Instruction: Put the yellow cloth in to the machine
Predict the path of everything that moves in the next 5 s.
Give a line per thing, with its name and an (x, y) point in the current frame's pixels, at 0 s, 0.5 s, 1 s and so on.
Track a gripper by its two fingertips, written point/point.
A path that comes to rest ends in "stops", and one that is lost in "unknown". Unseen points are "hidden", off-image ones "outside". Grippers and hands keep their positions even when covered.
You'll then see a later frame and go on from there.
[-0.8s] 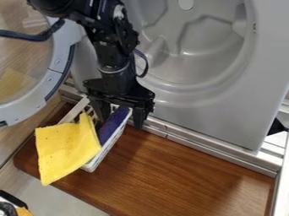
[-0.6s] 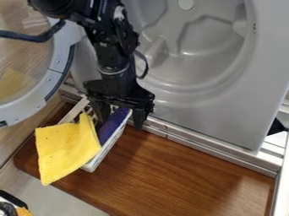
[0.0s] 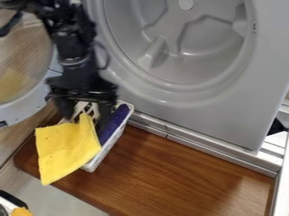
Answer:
yellow cloth: (66, 148) (66, 148) (66, 151) (69, 155) (104, 126) (152, 66) (162, 62) (172, 58) (182, 54) (185, 56) (190, 58)
black robot gripper: (68, 119)/(103, 125) (71, 139)/(105, 142) (79, 150)/(102, 152) (84, 150)/(97, 152) (107, 115)/(113, 113) (150, 62)/(155, 58) (158, 60)/(162, 56) (166, 59)/(170, 55) (173, 57)/(177, 53) (180, 51)/(188, 47) (175, 31)/(201, 32)

